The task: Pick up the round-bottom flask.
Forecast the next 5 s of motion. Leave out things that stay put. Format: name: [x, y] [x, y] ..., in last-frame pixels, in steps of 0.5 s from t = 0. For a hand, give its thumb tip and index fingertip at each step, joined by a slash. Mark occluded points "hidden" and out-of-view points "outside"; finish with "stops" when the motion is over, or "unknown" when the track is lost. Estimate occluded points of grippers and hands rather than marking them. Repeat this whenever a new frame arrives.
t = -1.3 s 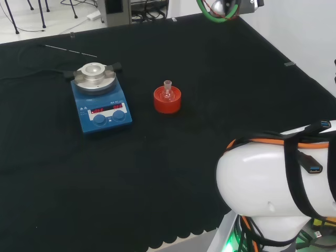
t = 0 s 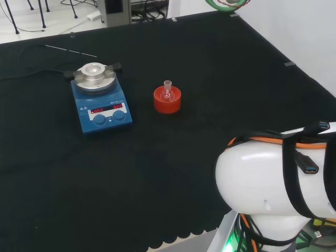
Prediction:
five-fingered robot hand: outside outside outside [179, 43]/[184, 16] [172, 61]/[176, 37] [170, 66]/[173, 44] [168, 71]/[172, 49] [167, 78]/[171, 57] [167, 83]/[172, 64] [168, 89]/[172, 71] [166, 91]/[170, 75]

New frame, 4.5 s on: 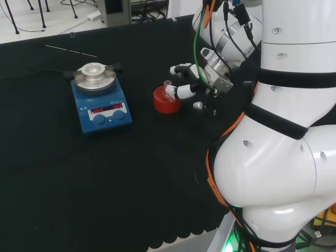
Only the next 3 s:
five-fingered robot hand: [168, 89]/[172, 71] [166, 91]/[170, 75] [164, 91]/[168, 77] [164, 89]/[167, 77] [164, 88]/[167, 77] [164, 87]/[167, 80] [164, 86]/[168, 80]

